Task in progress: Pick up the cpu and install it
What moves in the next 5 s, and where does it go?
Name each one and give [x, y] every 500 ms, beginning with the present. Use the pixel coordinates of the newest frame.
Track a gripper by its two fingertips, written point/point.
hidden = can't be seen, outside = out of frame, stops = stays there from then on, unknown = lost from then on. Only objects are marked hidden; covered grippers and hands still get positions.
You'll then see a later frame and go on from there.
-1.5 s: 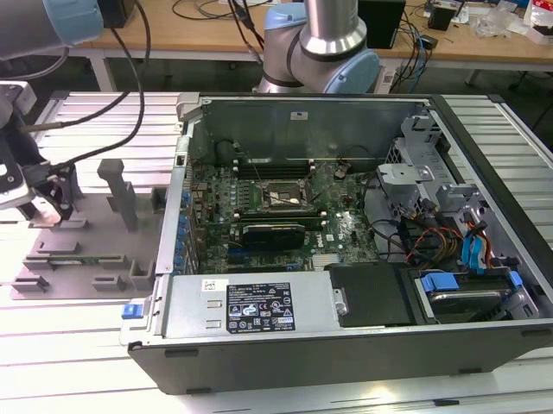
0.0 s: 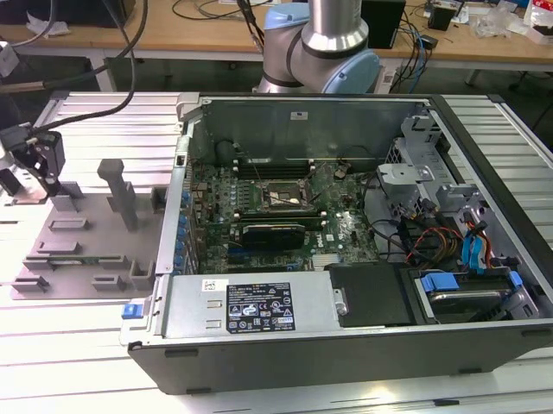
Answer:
square silver CPU: [31, 191] [27, 186] [24, 180] [20, 174] [16, 168] [12, 162] [8, 156] [4, 150] [1, 143] [0, 136] [0, 127]
gripper: [58, 196]/[25, 196] [56, 193]/[24, 193] [55, 190]/[22, 190] [52, 185]/[18, 186] [47, 177]/[13, 177] [42, 169]/[7, 169] [38, 162]/[2, 162] [35, 158]/outside [32, 152]/outside [26, 142]/outside [20, 131]/outside

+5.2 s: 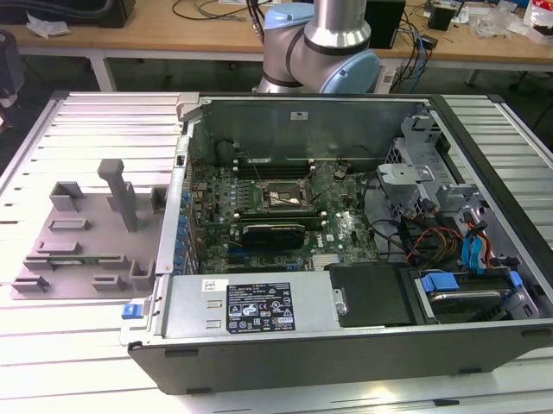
square silver CPU: [0, 123] [0, 118] [0, 114] [0, 109] [7, 108] [15, 108] [22, 108] [30, 108] [41, 108] [54, 108] [65, 108]
gripper: [18, 128]/outside [12, 118]/outside [15, 118]/outside [25, 117]/outside [32, 117]/outside [43, 117]/[3, 117] [53, 117]/[13, 117] [63, 117]/[24, 117] [72, 117]/[33, 117] [85, 117]/[46, 116] [96, 117]/[56, 116]

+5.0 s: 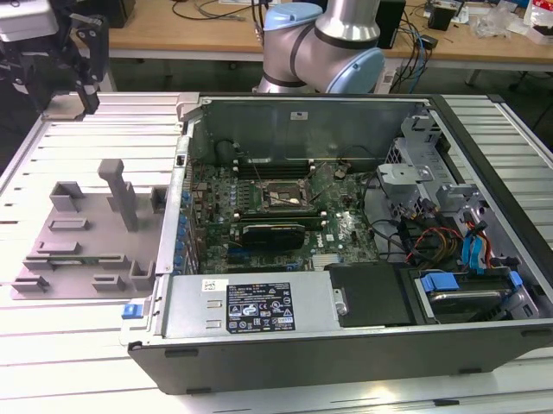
square silver CPU: [65, 108] [77, 108] [90, 108] [103, 108] [117, 108] [131, 108] [145, 107] [160, 107] [174, 107] [188, 107] [204, 107]
gripper: [96, 117]/[56, 116] [110, 117]/[72, 116] [119, 117]/[80, 116] [131, 116]/[92, 116] [145, 116]/[107, 116] [155, 116]/[117, 116] [167, 116]/[129, 116] [182, 116]/[145, 116] [197, 116]/[159, 115] [210, 116]/[173, 115] [225, 115]/[188, 115]

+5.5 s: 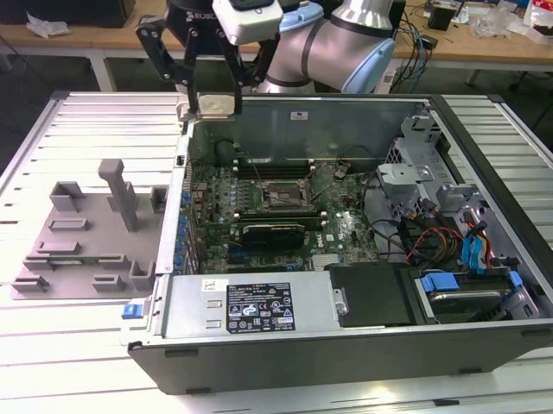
square silver CPU: [216, 107] [231, 107] [246, 107] [261, 107] [268, 108] [272, 112] [274, 119] [276, 123] [279, 127] [281, 131] [283, 136]
gripper: [237, 115]/[200, 115] [253, 115]/[217, 115] [266, 115]/[230, 115] [281, 115]/[245, 114] [288, 115]/[252, 114] [289, 118]/[254, 118] [290, 125]/[255, 124] [292, 129]/[257, 129] [294, 133]/[260, 133] [296, 137]/[263, 137] [300, 143]/[267, 143]

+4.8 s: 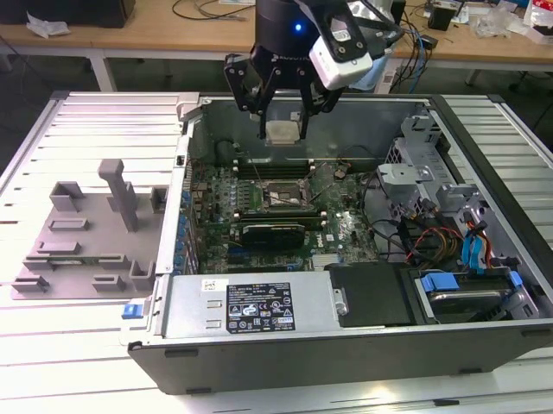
square silver CPU: [283, 133] [284, 141] [285, 145] [286, 147] [286, 146] [285, 145] [285, 145] [285, 145] [285, 145] [285, 147] [284, 152]
gripper: [299, 139]/[265, 139] [301, 147]/[268, 147] [301, 151]/[269, 151] [301, 153]/[269, 152] [301, 152]/[269, 152] [300, 150]/[269, 150] [300, 150]/[269, 150] [300, 150]/[269, 150] [300, 150]/[269, 150] [299, 152]/[269, 151] [299, 158]/[268, 158]

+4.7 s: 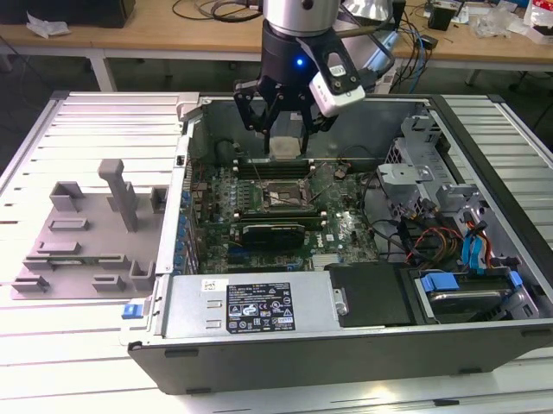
gripper: [299, 153]/[269, 153] [298, 160]/[268, 160] [297, 162]/[268, 162] [296, 161]/[268, 161] [296, 161]/[268, 162] stops

